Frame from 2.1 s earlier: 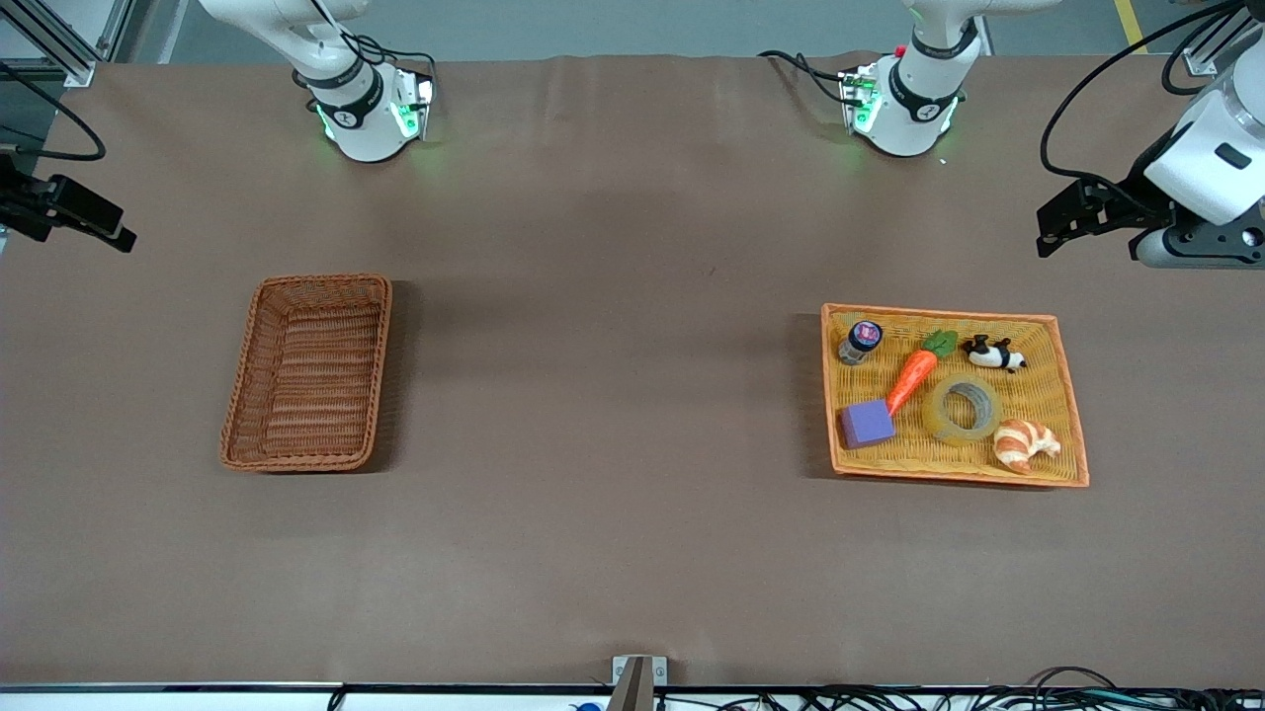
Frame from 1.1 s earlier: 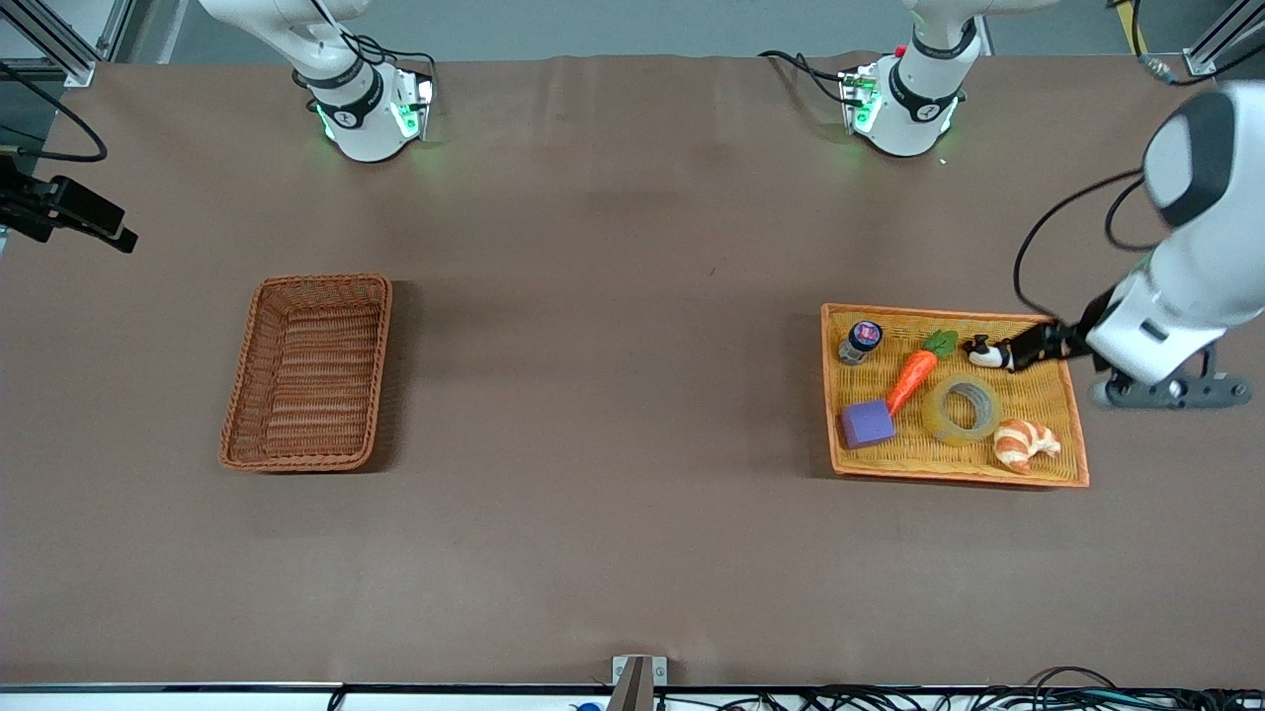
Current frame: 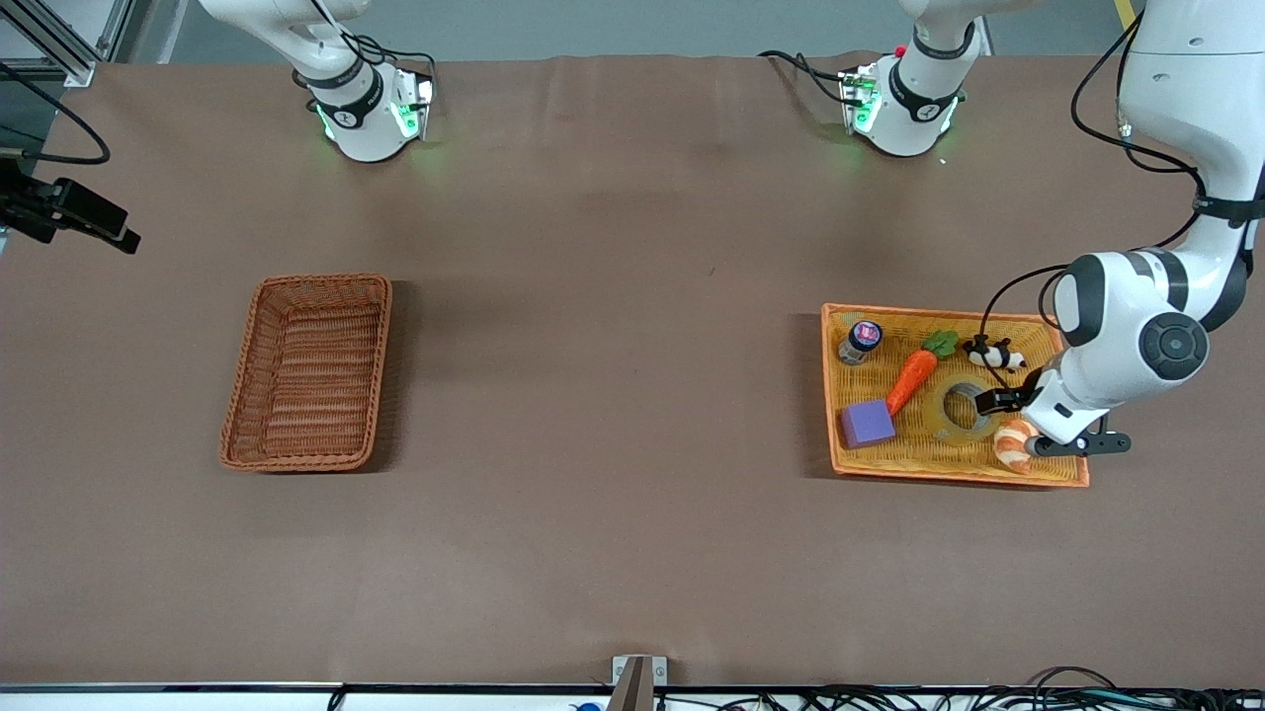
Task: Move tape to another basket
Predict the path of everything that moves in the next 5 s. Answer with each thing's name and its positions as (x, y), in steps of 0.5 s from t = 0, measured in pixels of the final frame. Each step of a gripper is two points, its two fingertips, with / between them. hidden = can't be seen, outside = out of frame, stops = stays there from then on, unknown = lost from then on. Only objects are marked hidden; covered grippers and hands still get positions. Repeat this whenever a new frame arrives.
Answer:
yellowish tape roll: (963, 411) (962, 411) (901, 416) (840, 421) (721, 398) (608, 370) (579, 357) stops
robot's left gripper: (984, 410)/(1033, 407) (976, 405)/(999, 404) (989, 425)/(1002, 425) (910, 430)/(925, 430) (741, 389)/(755, 389) (619, 359)/(631, 358) (598, 350)/(612, 350) (613, 389)/(667, 384) (854, 466)/(928, 455) (1017, 427)/(1108, 426) (1100, 338)/(1195, 347)
robot's right gripper: (56, 236)/(133, 245) (56, 236)/(133, 245) (56, 236)/(134, 245) (57, 236)/(134, 245) (61, 237)/(138, 246) (62, 237)/(139, 246) (63, 237)/(139, 247) (70, 244)/(146, 252) (258, 324)/(326, 319) (414, 360)/(471, 357) (494, 368)/(548, 371)

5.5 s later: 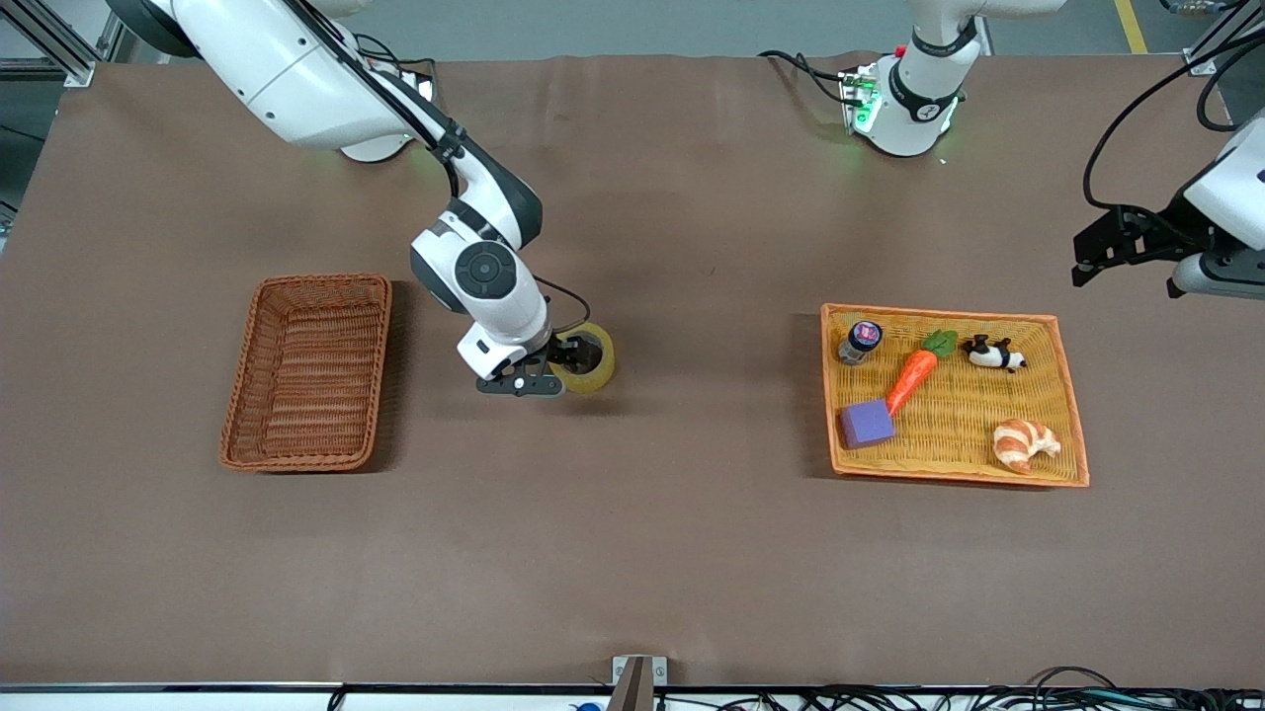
yellowish tape roll: (581, 357) (581, 357) (581, 357) (581, 358) (581, 359) (544, 366) (394, 381) (264, 381) (285, 367) (305, 360) (319, 365)
robot's left gripper: (1079, 280)/(1166, 290) (1062, 272)/(1147, 283) (1047, 273)/(1131, 285) (1045, 277)/(1129, 287) (1067, 286)/(1155, 295) (1088, 297)/(1176, 304) (1081, 298)/(1170, 306) (1075, 297)/(1163, 306) (1070, 299)/(1158, 308) (1061, 298)/(1150, 308) (1056, 297)/(1144, 308)
robot's right gripper: (521, 365)/(572, 366) (529, 363)/(580, 360) (533, 363)/(581, 358) (541, 362)/(574, 359) (552, 363)/(563, 362) (523, 364)/(536, 365) (354, 380)/(369, 381) (214, 388)/(229, 387) (253, 376)/(266, 374) (273, 367)/(285, 365) (282, 370)/(297, 367)

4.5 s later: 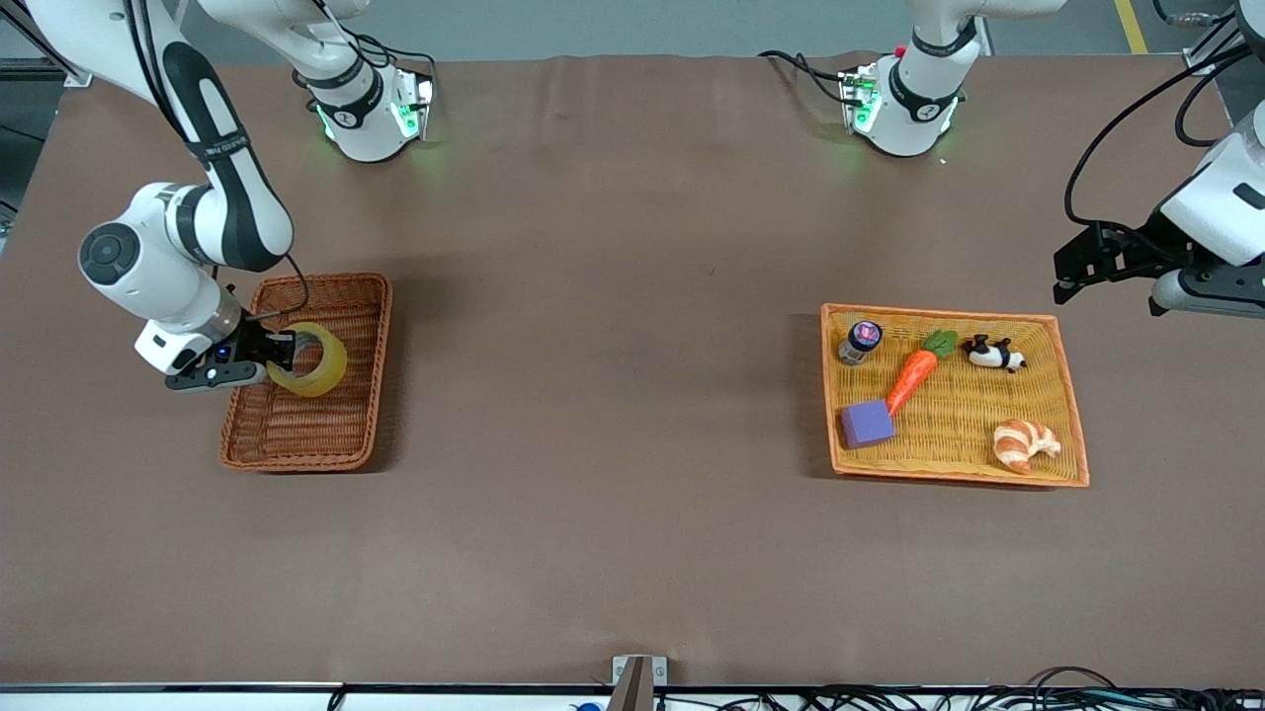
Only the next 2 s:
robot's left gripper: (1061, 298)/(1149, 308) (1055, 296)/(1142, 307) (1036, 293)/(1121, 301) stops
robot's right gripper: (274, 367)/(286, 365) (280, 370)/(299, 367) (220, 375)/(277, 367) (117, 339)/(186, 340) (25, 235)/(105, 243)

